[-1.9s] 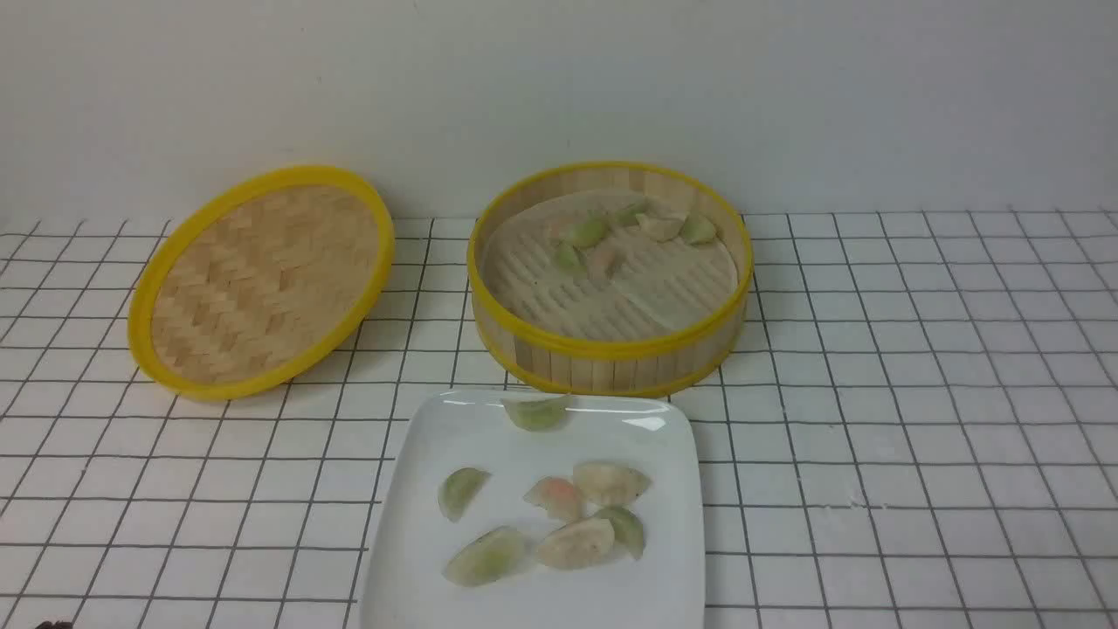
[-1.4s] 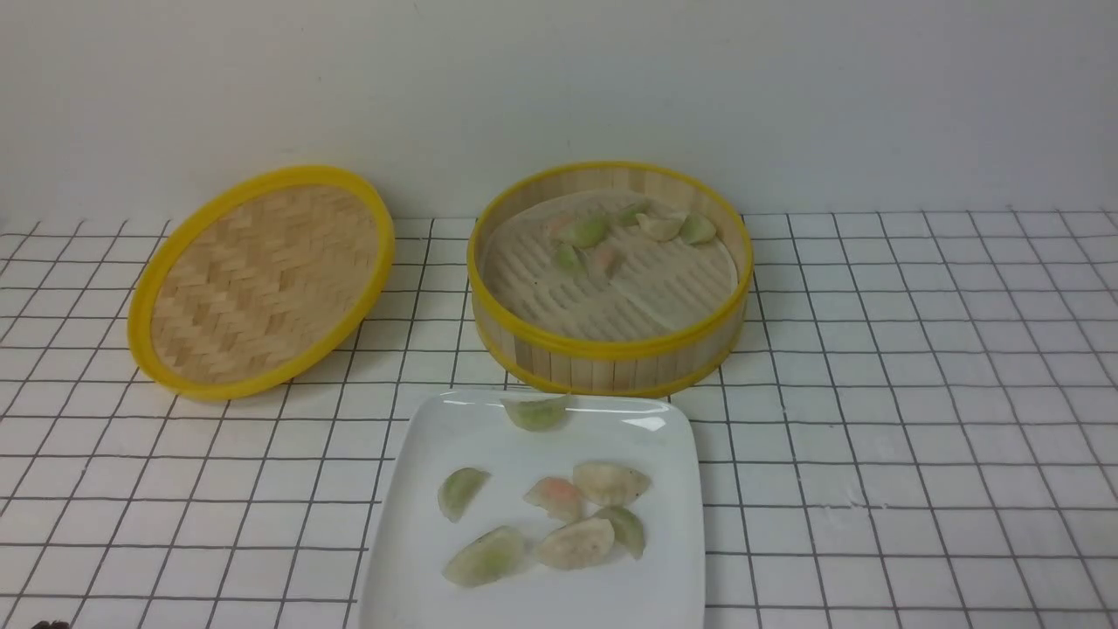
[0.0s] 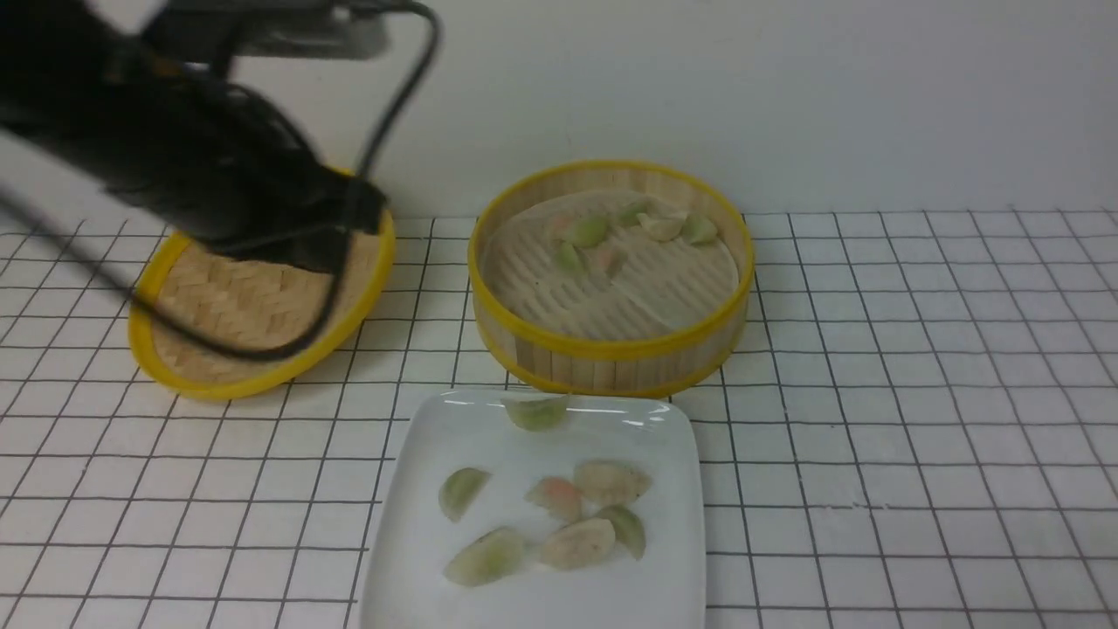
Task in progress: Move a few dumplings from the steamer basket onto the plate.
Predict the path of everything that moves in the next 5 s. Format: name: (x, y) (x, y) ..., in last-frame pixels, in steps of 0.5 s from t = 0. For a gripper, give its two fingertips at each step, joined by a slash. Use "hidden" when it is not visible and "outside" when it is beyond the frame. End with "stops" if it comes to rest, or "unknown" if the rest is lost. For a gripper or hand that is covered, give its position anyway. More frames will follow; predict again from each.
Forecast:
green dumpling: (566, 257) (566, 257) (566, 257) (566, 257) hidden hidden hidden (466, 542) stops
pale pink dumpling: (562, 229) (562, 229) hidden hidden hidden (562, 229) (562, 229) (562, 229) hidden hidden (559, 154)
robot's left gripper: (339, 253)/(339, 253) (548, 157)/(548, 157) (556, 263)/(564, 266) (544, 241)/(582, 257) (552, 255)/(579, 266) (514, 122)/(551, 132) (501, 417)/(537, 437) (507, 176)/(536, 189) (552, 195)/(583, 211) (552, 225)/(588, 242) (556, 186)/(566, 192)

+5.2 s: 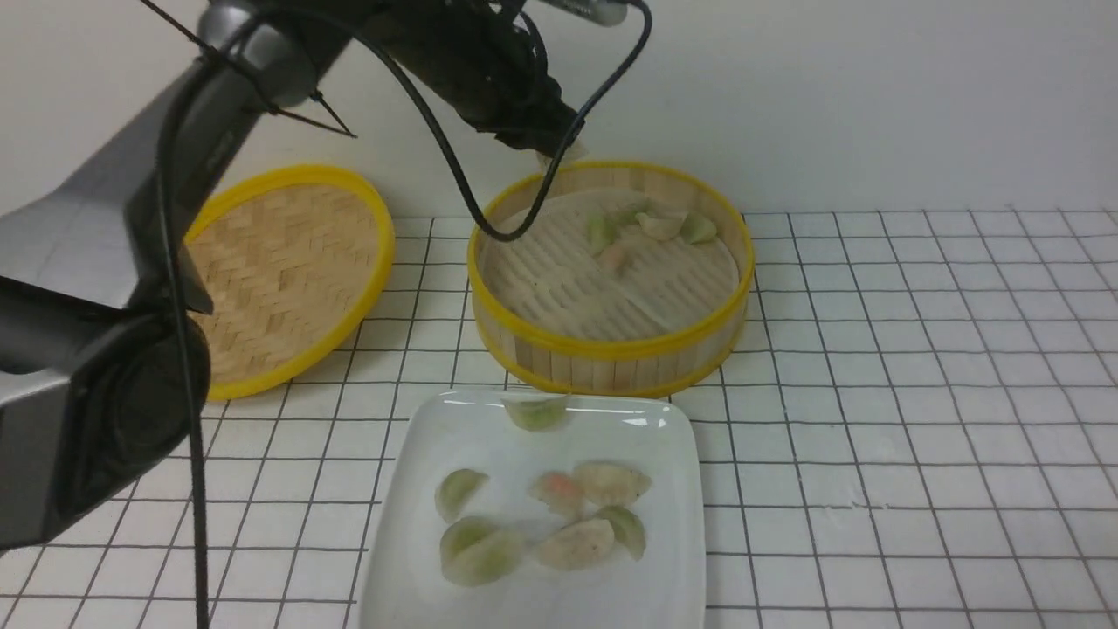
pale pink dumpling: (559, 154) (488, 318) (456, 465) (459, 501) stops
pale pink dumpling: (613, 259) (613, 259) (613, 259) (613, 259) (615, 259) (616, 259) hidden (636, 255) stops
robot's left gripper: (547, 139)/(559, 145) (439, 292)/(454, 297) (452, 372)/(504, 387) (553, 201)/(591, 210) (575, 241)/(607, 253) (577, 244)/(608, 257) (604, 253)/(627, 275) (627, 261)/(644, 283) (602, 242)/(602, 242) outside (158, 250)/(158, 250)

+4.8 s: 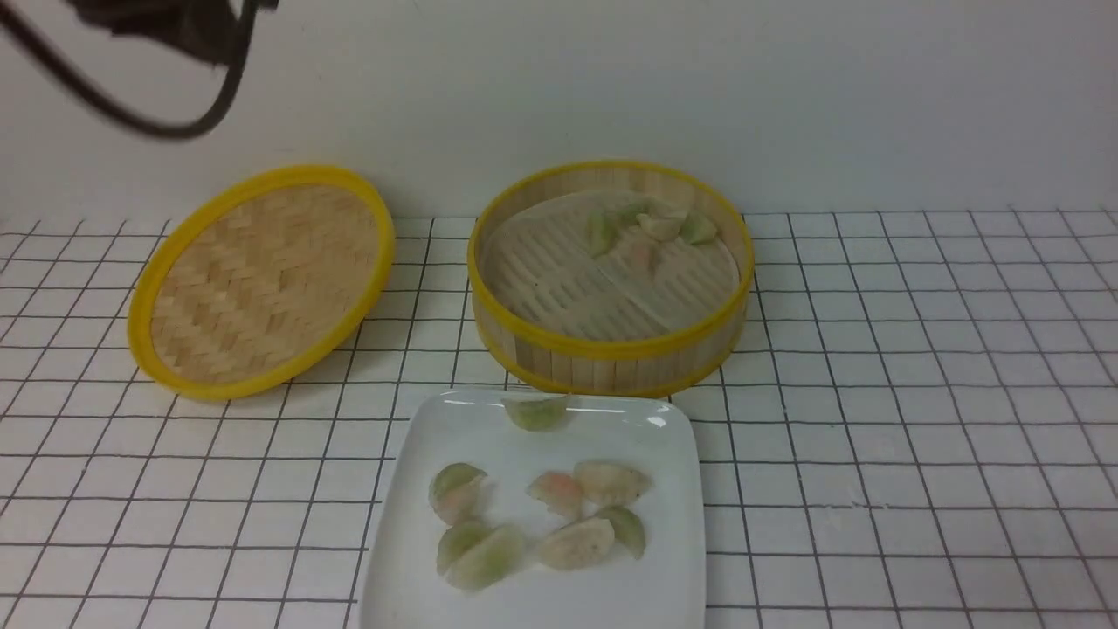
pale pink dumpling: (638, 255) (638, 255) (638, 255) (638, 255) (638, 255) hidden hidden hidden (512, 529) stops
robot's left gripper: (223, 50)/(223, 50) (117, 461)/(117, 461) (89, 525)/(89, 525) outside outside outside outside outside outside outside outside
robot's right gripper: outside outside (936, 217)/(937, 217) (692, 209)/(692, 208) (630, 256)/(657, 249) (640, 262)/(659, 256) (655, 218)/(675, 214) (569, 465)/(600, 450) (645, 353)/(661, 344) outside outside

